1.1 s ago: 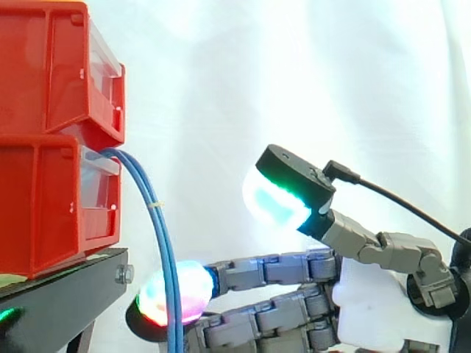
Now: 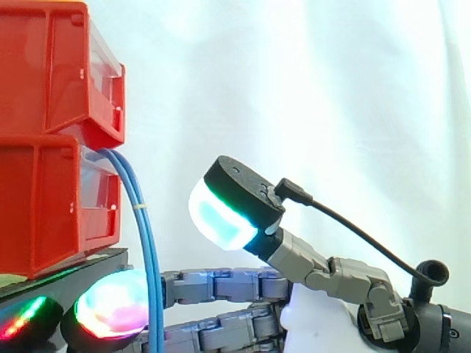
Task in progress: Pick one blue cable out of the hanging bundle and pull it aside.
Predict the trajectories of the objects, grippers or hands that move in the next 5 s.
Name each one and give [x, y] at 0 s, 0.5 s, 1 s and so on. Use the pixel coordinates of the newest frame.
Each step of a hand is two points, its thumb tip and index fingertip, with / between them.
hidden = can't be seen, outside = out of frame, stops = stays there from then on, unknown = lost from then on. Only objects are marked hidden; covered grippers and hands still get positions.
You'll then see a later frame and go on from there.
blue cable: [149, 239] [157, 237] [177, 229] [201, 219] [217, 212] [222, 209] [227, 212] [244, 204] [250, 198] [256, 192] [243, 185]
blue cable with yellow tie: [144, 239] [148, 239] [170, 231] [197, 222] [216, 215] [219, 213] [213, 216] [180, 231] [152, 238] [123, 245] [122, 246]
blue cable: [151, 238] [154, 238] [175, 230] [201, 221] [219, 214] [225, 211] [229, 213] [245, 204] [250, 201] [254, 198] [255, 192]
five-fingered robot hand: [210, 224]/[109, 298] [207, 219]/[124, 289] [204, 197]/[141, 254] [201, 170]/[159, 213] [196, 154]/[171, 188] [192, 157]/[176, 187] [200, 168]/[185, 198] [216, 181]/[194, 185] [215, 167]/[202, 183] [214, 154]/[210, 181] [213, 148]/[208, 178]

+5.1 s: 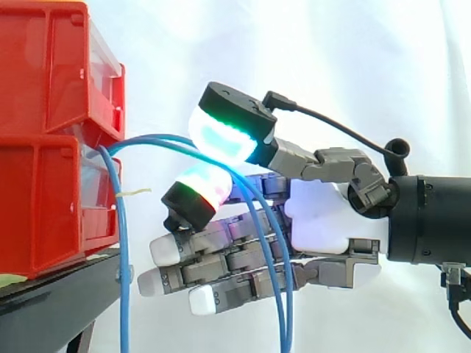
blue cable: [240, 184] [257, 171] [264, 175] [272, 180] [270, 180] [276, 186] [274, 193] [273, 199] [268, 215] [258, 230] [258, 232]
blue cable: [255, 191] [102, 246] [121, 245] [141, 244] stops
five-fingered robot hand: [213, 148]/[207, 177] [230, 115]/[216, 156] [228, 124]/[220, 157] [225, 133]/[223, 157] [226, 136]/[224, 162] [227, 142]/[226, 165] [239, 159]/[234, 182] [250, 176]/[241, 200] [254, 197]/[245, 220] [258, 221]/[249, 244] [258, 224]/[249, 246]

